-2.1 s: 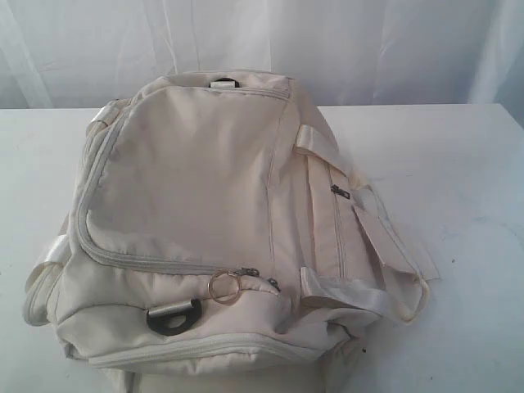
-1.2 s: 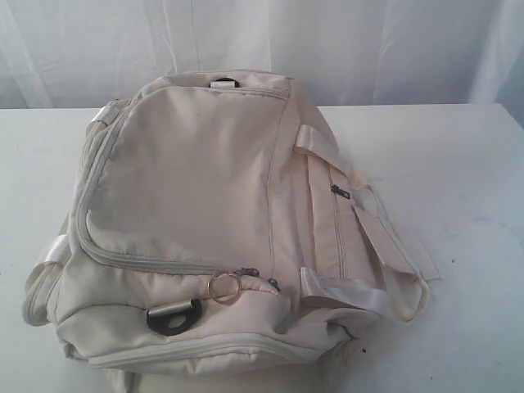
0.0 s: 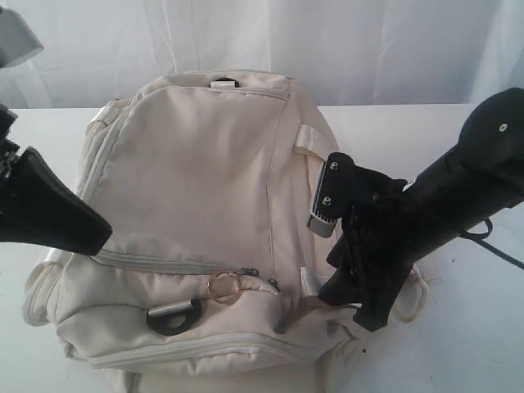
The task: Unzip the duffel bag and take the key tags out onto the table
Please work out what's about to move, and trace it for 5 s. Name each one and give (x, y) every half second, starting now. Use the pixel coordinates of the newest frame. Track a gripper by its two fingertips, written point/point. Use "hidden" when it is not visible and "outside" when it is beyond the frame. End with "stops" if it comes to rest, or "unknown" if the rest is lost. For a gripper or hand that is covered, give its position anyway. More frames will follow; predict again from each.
robot's left gripper: (105, 241)/(106, 243) (109, 263)/(110, 265) (137, 236)/(138, 237) (211, 235)/(227, 261) (232, 249)/(246, 298) (205, 252)/(221, 304) (222, 277)/(242, 320) (229, 296)/(231, 302) (225, 256)/(228, 262) (220, 242)/(222, 248) (219, 241)/(221, 247)
robot's right gripper: (322, 305)/(329, 268) (314, 319)/(323, 285) (347, 244)/(347, 244) (378, 222)/(378, 222) (396, 251)/(396, 251) (398, 252)/(398, 252) (398, 252)/(398, 252) (398, 252)/(398, 252) (388, 246)/(388, 246) (310, 274)/(318, 242) (270, 281)/(275, 231)

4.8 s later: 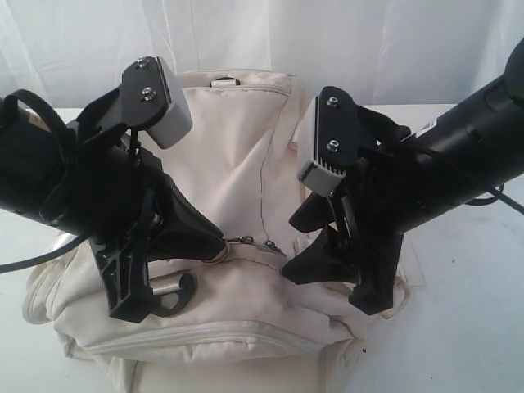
cream duffel bag: (215, 236) (215, 236) (216, 235) (217, 235) (217, 235) (217, 235) (217, 235) (217, 235) (217, 236) (217, 236) (226, 237)
robot's left gripper: (219, 241)/(222, 247) (218, 246)/(221, 252) (221, 245)/(223, 251) (222, 239)/(225, 245) (184, 247)/(188, 252) (140, 270)/(143, 276) (85, 260)/(88, 266) (65, 230)/(68, 236) (92, 223)/(95, 229) (93, 224)/(96, 229) (96, 225)/(99, 230)
robot's right gripper: (286, 278)/(291, 228) (258, 277)/(267, 231) (281, 257)/(283, 249) (300, 246)/(302, 238) (304, 248)/(307, 240) (306, 251)/(309, 244) (310, 253)/(313, 245) (307, 253)/(311, 244) (254, 266)/(266, 194) outside/(190, 323) (273, 367)/(273, 357)

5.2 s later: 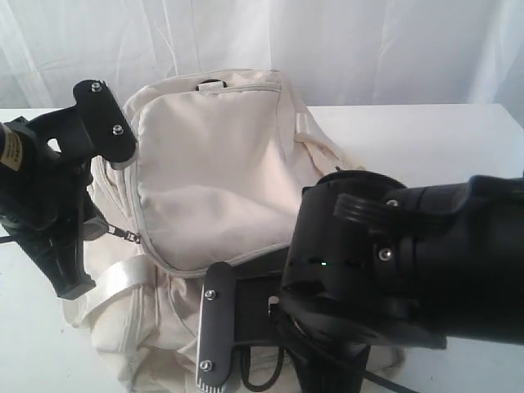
cream duffel bag: (229, 237) (250, 239) (262, 241) (262, 241) (262, 241) (262, 241) (262, 241) (262, 241) (262, 241) (264, 244) (273, 249)
robot's left gripper: (98, 224)/(101, 229) (107, 224)/(110, 230) (109, 221)/(112, 226) (108, 221)/(111, 226) (108, 221)/(111, 226) (114, 218)/(117, 223) (114, 218)/(117, 223) (109, 220)/(112, 225) stops
robot's right gripper: (319, 356)/(318, 347) (394, 330)/(393, 321) (405, 361)/(414, 310) (245, 305)/(264, 246) (221, 318)/(234, 258) (285, 266)/(286, 263) (295, 277)/(296, 274) (211, 384)/(242, 309) outside/(216, 327) outside/(224, 385) outside/(306, 390)

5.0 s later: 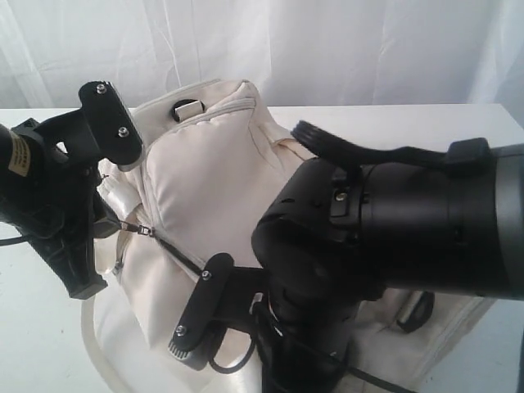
cream duffel bag: (273, 249) (285, 251) (296, 249) (299, 249) stops
robot's left gripper: (110, 221)/(114, 226) (107, 207)/(111, 212) (113, 204)/(117, 209) (108, 208)/(111, 213) (110, 206)/(114, 211) (104, 187)/(108, 192) (117, 168)/(121, 173) (120, 153)/(124, 158) (118, 154)/(122, 159) (118, 154)/(123, 160) (147, 150)/(151, 155)
robot's right gripper: outside/(306, 390) (391, 379)/(392, 365) (448, 320)/(451, 308) (410, 325)/(443, 287) (238, 287)/(280, 255) (207, 279)/(238, 239) (192, 253)/(211, 195) (185, 236)/(195, 183) (178, 221)/(183, 196) (197, 209)/(198, 204) (214, 225)/(216, 220)

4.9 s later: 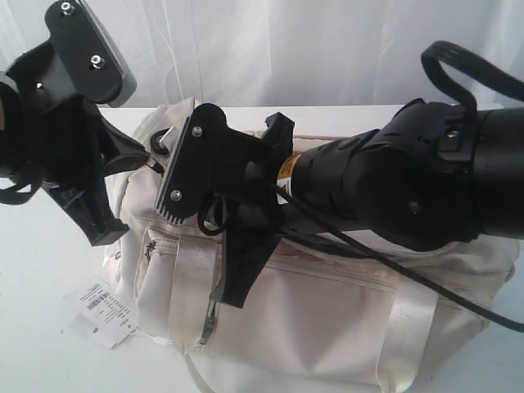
cream duffel bag: (302, 250) (303, 250) (303, 250) (303, 250) (304, 251) (304, 251) (304, 251) (304, 251) (304, 250) (304, 249) (305, 237)
robot's left gripper: (139, 151)/(143, 156) (151, 114)/(156, 118) (183, 72)/(187, 76) (190, 68)/(194, 71) (146, 29)/(192, 67) (95, 90)/(98, 92) (32, 170)/(35, 172) (85, 211)/(88, 213) (92, 211)/(95, 213) (100, 213)/(103, 214) (106, 214)/(109, 215)
robot's right gripper: (209, 217)/(211, 212) (216, 225)/(218, 221) (218, 226)/(221, 221) (224, 229)/(226, 224) (230, 240)/(233, 235) (226, 260)/(244, 223) (248, 214)/(276, 154) (297, 241)/(314, 187) (324, 247)/(335, 207) (323, 135)/(324, 134) (317, 38)/(318, 36)

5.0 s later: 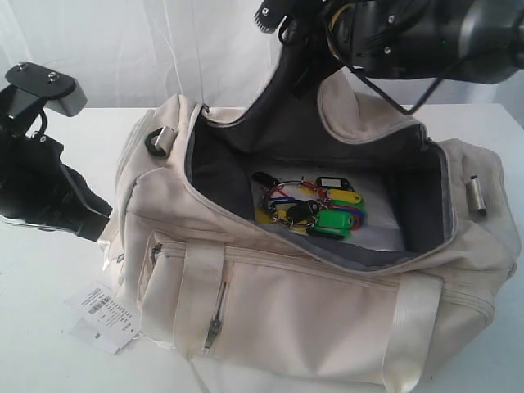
robot's left gripper: (106, 214)/(109, 215) (107, 214)/(110, 215) (105, 220)/(108, 221) (112, 231)/(115, 232) (112, 231)/(115, 233) (112, 232)/(115, 234) (112, 233)/(115, 234) (111, 235)/(114, 236) (111, 235)/(114, 237) (139, 210)/(142, 211) (241, 99)/(243, 99)
robot's right gripper: (317, 38)/(318, 36) (342, 68)/(378, 33) (389, 57)/(417, 30) (341, 107)/(384, 71) (333, 96)/(355, 81) (296, 163)/(297, 163) (443, 81)/(443, 81) (394, 82)/(394, 82) (447, 98)/(447, 98) (467, 126)/(467, 126) (466, 126)/(466, 126)

